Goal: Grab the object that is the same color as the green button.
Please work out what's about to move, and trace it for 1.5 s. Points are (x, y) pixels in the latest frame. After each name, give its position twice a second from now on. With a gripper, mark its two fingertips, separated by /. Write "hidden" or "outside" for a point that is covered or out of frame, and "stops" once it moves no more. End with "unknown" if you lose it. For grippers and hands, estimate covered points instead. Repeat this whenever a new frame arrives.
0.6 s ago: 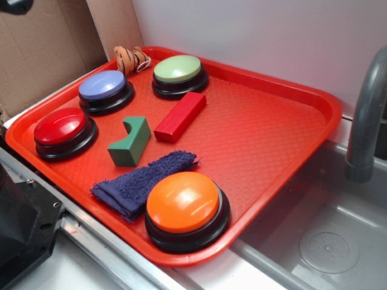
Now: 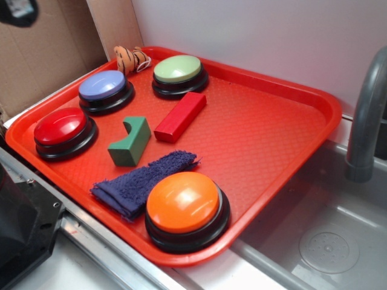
robot's right gripper: (7, 19)/(36, 27) (75, 65)/(108, 77) (109, 124)/(152, 134) (124, 151)/(166, 157)

